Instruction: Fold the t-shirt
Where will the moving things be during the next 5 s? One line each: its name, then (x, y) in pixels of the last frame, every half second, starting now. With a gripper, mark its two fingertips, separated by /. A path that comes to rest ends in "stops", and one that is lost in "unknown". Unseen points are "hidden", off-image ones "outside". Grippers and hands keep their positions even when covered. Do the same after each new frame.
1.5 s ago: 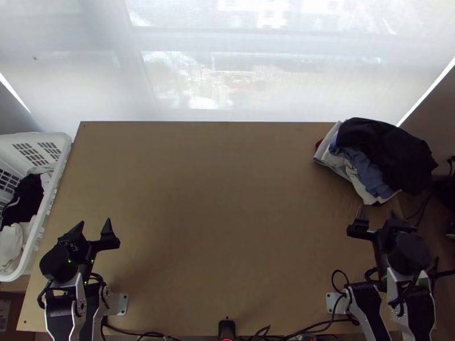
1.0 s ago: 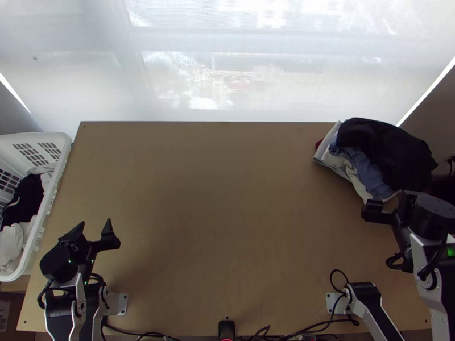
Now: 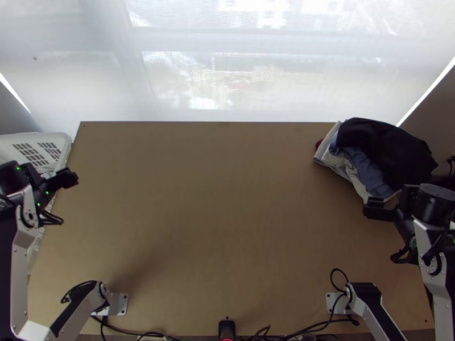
black t-shirt: (23, 200) (23, 200) (23, 200) (23, 199) (22, 198) (21, 192) (25, 171) (30, 150) (64, 156) (118, 180) (171, 204)
robot's left gripper: (45, 185)/(73, 174) outside/(3, 158) outside/(7, 184) (6, 201)/(22, 187) (17, 204)/(32, 191) (18, 197)/(18, 196) outside outside (79, 110)/(80, 110) (163, 167)/(163, 167) (207, 197)/(208, 198)
robot's right gripper: (373, 194)/(410, 198) (374, 194)/(411, 197) (371, 203)/(408, 203) (371, 217)/(408, 214) (370, 227)/(407, 224) (369, 230)/(405, 226) (368, 226)/(405, 221) (373, 226)/(412, 221) (381, 229)/(422, 225) (390, 229)/(433, 228) (392, 231)/(436, 231)

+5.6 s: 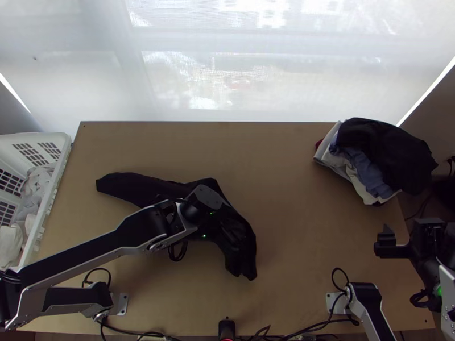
black t-shirt: (192, 216) (191, 218) (191, 218) (191, 218) (191, 218) (191, 218) (195, 214) (209, 205) (228, 192) (235, 190) (236, 190)
robot's left gripper: (230, 223)/(246, 241) (167, 184)/(190, 194) (113, 200)/(138, 201) (95, 214)/(120, 210) (91, 224)/(117, 218) (94, 222)/(119, 216) (104, 217)/(128, 213) (116, 212)/(139, 209) (124, 205)/(147, 202) (130, 206)/(152, 205) (137, 209)/(151, 209)
robot's right gripper: (381, 224)/(422, 222) (353, 212)/(388, 197) (284, 226)/(298, 195) (216, 246)/(220, 215) (194, 253)/(196, 225) (191, 242)/(192, 231) (201, 207)/(201, 206) (245, 156)/(245, 156) (280, 145)/(280, 145) (295, 148)/(295, 148) (296, 151)/(296, 150)

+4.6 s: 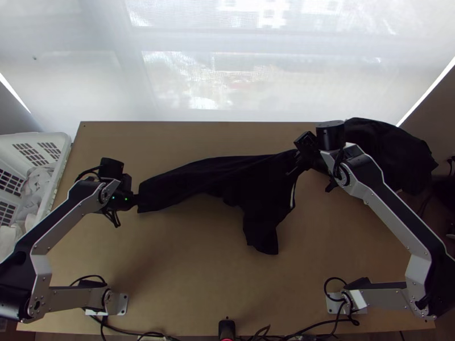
black t-shirt: (236, 190) (236, 190) (233, 193) (230, 194) (229, 193) (227, 192) (217, 186) (200, 177) (195, 162) (196, 165) (206, 196)
robot's left gripper: (131, 207)/(153, 206) (139, 209)/(149, 208) (144, 203)/(144, 203) (141, 178)/(141, 178) (137, 174)/(137, 174) (136, 172)/(136, 172) (130, 169)/(130, 169) (112, 150)/(112, 150) (73, 121)/(73, 121) (23, 123)/(23, 123) (71, 187)/(71, 187)
robot's right gripper: (295, 149)/(296, 149) (296, 151)/(296, 151) (288, 162)/(304, 149) (270, 196)/(286, 172) (246, 222)/(254, 197) (248, 208)/(250, 203) (259, 183)/(259, 182) (280, 164)/(280, 163) (313, 136)/(313, 135) (347, 141)/(348, 140) (341, 176)/(341, 175)

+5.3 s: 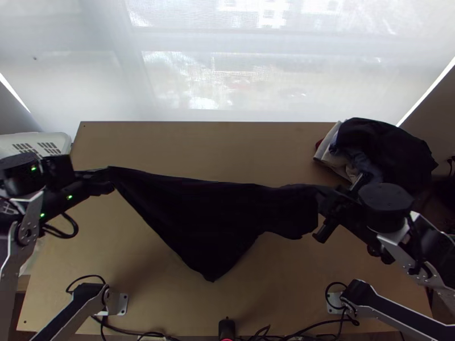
black t-shirt: (213, 214) (220, 205) (223, 202) stops
robot's left gripper: (115, 170)/(115, 170) (149, 161)/(149, 161) (155, 152)/(164, 151) (150, 163)/(166, 162) (159, 177)/(171, 177) (164, 179)/(169, 178) (166, 177)/(166, 177) (163, 177)/(163, 177) stops
robot's right gripper: (312, 186)/(312, 185) (304, 168)/(304, 168) (304, 162)/(310, 157) (290, 163)/(308, 147) (286, 159)/(305, 140) (284, 158)/(304, 139) (262, 164)/(278, 145) (257, 166)/(271, 152) (257, 168)/(269, 158) (263, 169)/(273, 161) (267, 166)/(267, 165)

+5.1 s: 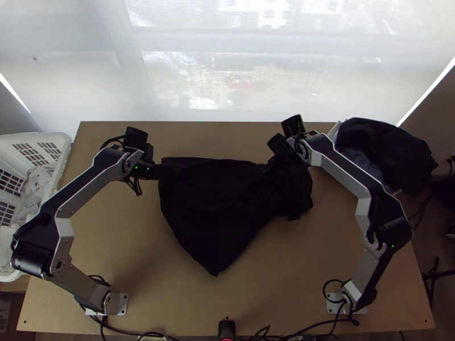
black t-shirt: (225, 202) (230, 194) (225, 171) (214, 142) (223, 159) (219, 199) (217, 199) (218, 194) (215, 189) (214, 193) (214, 195)
robot's left gripper: (162, 176)/(162, 176) (150, 161)/(150, 161) (123, 123)/(123, 123) (61, 86)/(61, 86) outside (10, 122)/(10, 122) (97, 128)/(97, 128) (119, 122)/(119, 122) (126, 116)/(126, 116) (133, 124)/(133, 124) (128, 134)/(145, 133)
robot's right gripper: (267, 164)/(267, 164) (281, 141)/(281, 141) (299, 111)/(299, 111) (337, 93)/(337, 92) (447, 99)/(448, 98) (419, 130)/(420, 130) (313, 135)/(314, 135) (291, 118)/(291, 117) (274, 109)/(274, 109) (266, 112)/(267, 111) (267, 123)/(284, 108)

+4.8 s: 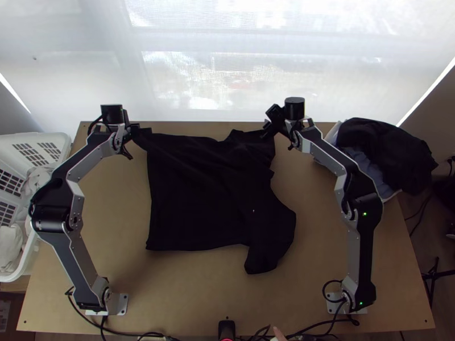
black t-shirt: (214, 195) (214, 195) (214, 195) (214, 195) (214, 195) (211, 197) (201, 204) (194, 209) stops
robot's left gripper: (131, 127)/(137, 127) (127, 166)/(146, 165) (136, 219)/(154, 225) (141, 234)/(156, 241) (149, 238)/(155, 241) (138, 245)/(138, 245) (108, 256)/(108, 256) (96, 262)/(96, 262) (100, 256)/(100, 256) (102, 254)/(102, 254) (101, 250)/(101, 250)
robot's right gripper: (265, 117)/(273, 109) (277, 137)/(298, 119) (288, 158)/(310, 138) (294, 172)/(316, 150) (294, 177)/(316, 155) (293, 178)/(314, 155) (283, 192)/(300, 167) (276, 230)/(285, 202) (274, 262)/(275, 233) (267, 261)/(267, 241) (272, 250)/(272, 250)

